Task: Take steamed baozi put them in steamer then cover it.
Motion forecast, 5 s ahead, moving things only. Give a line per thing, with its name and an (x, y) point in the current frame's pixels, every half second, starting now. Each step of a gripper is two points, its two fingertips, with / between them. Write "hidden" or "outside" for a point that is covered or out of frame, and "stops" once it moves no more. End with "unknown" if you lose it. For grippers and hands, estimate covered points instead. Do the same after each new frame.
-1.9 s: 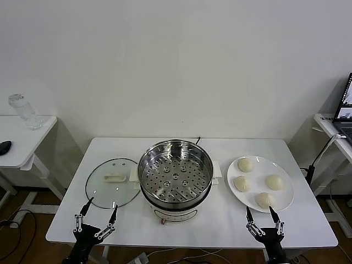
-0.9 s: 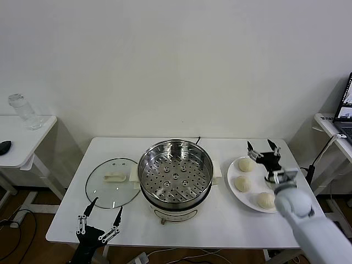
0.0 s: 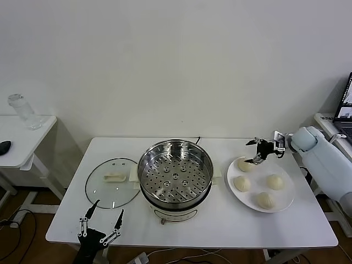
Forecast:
white baozi: (245, 164) (245, 164) (245, 164) (240, 163) (221, 159) (201, 154) (185, 152) (181, 159) (176, 162) stops
robot's right gripper: (250, 149)/(251, 166) (249, 155)/(253, 172) (248, 156)/(252, 172) (247, 155)/(251, 168) (224, 128)/(234, 141) (186, 135)/(204, 142) (177, 154)/(195, 158) (174, 157)/(192, 161) (167, 158)/(187, 163) (180, 146)/(200, 155) (232, 145)/(246, 162)

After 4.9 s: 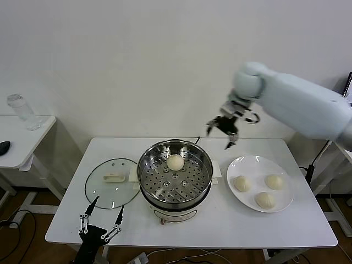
white baozi: (242, 183) (242, 183) (242, 183) (242, 183) (240, 174) (238, 162) (212, 152) (178, 158) (161, 171) (156, 180) (156, 180)
robot's right gripper: (225, 141)/(240, 157) (242, 161)/(252, 179) (242, 170)/(249, 187) (242, 174)/(248, 191) (241, 177)/(246, 191) (238, 158)/(244, 171) (201, 141)/(209, 155) (170, 156)/(178, 170) (158, 170)/(166, 183) (154, 173)/(163, 189) (171, 154)/(183, 173)

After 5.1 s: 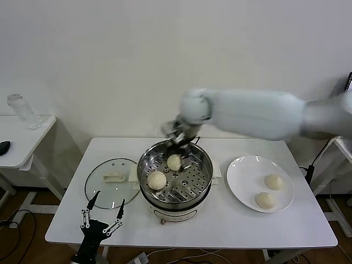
white baozi: (266, 200) (266, 200) (266, 200) (265, 200) (265, 200) (263, 195) (227, 153) (194, 169) (185, 180) (182, 189) (180, 193)
robot's right gripper: (184, 148)/(195, 167) (245, 152)/(256, 171) (263, 177)/(275, 195) (264, 190)/(276, 208) (262, 193)/(273, 209) (258, 182)/(268, 197) (213, 146)/(228, 158) (180, 171)/(199, 174) (172, 189)/(191, 187) (173, 195)/(191, 191) (171, 190)/(194, 186)

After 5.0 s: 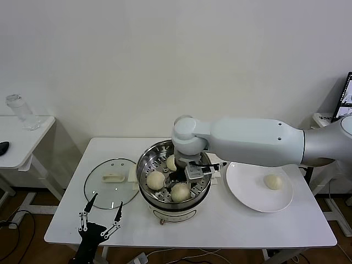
white baozi: (274, 182) (274, 182) (274, 182) (274, 182) (274, 182) (274, 181) (262, 167) (223, 147) (200, 161) (197, 167) (198, 172)
robot's left gripper: (96, 194)/(122, 202) (96, 193)/(122, 201) (96, 190)/(122, 199) (94, 192)/(121, 201) (93, 193)/(120, 201) (93, 192)/(120, 201) (94, 191)/(121, 200) (96, 189)/(123, 198) (96, 188)/(122, 197) stops
robot's right gripper: (171, 190)/(194, 186) (192, 139)/(212, 152) (256, 139)/(266, 157) (274, 162)/(281, 180) (274, 171)/(282, 189) (276, 175)/(281, 189) (267, 161)/(272, 174) (219, 142)/(227, 156) (196, 155)/(205, 169) (196, 161)/(206, 174) (194, 161)/(207, 177)

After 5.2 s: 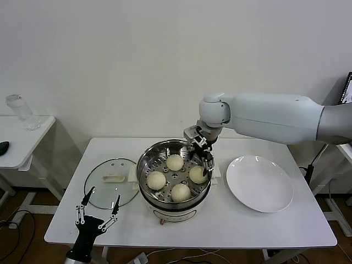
robot's left gripper: (93, 187)/(119, 195) (87, 178)/(115, 187) (76, 165)/(104, 174) (84, 169)/(102, 181) (90, 182)/(98, 195) (93, 178)/(100, 191) (100, 173)/(106, 185) (102, 167)/(109, 180) (106, 165)/(112, 177) (109, 162)/(115, 174) (109, 161)/(114, 171)
robot's right gripper: (192, 160)/(205, 177) (166, 127)/(171, 151) (198, 83)/(179, 102) (259, 113)/(235, 118) (285, 146)/(261, 145) (292, 158)/(268, 157) (293, 163)/(269, 160) (291, 165)/(267, 163) (290, 168)/(266, 165) (288, 170)/(264, 168) (288, 170)/(264, 168)

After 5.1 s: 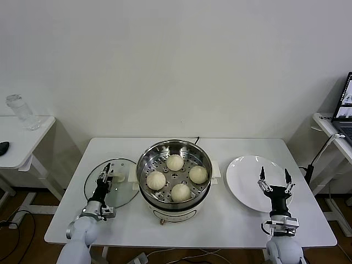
glass lid with white handle: (113, 183) (112, 183) (99, 174) (109, 160) (124, 144) (163, 160) (171, 166) (173, 168) (174, 169) stops
robot's left gripper: (109, 162)/(113, 170) (111, 165)/(111, 167) (101, 159)/(102, 160) (82, 138)/(83, 140) (113, 121)/(115, 123) (152, 134)/(153, 136) (165, 143)/(166, 145) (167, 143)/(168, 146) (172, 146)/(172, 148) (175, 147)/(175, 149) (175, 149)/(175, 151)
robot's right gripper: (288, 170)/(264, 168) (288, 168)/(264, 166) (286, 168)/(262, 166) (283, 164)/(260, 162) (281, 161)/(258, 158) stops

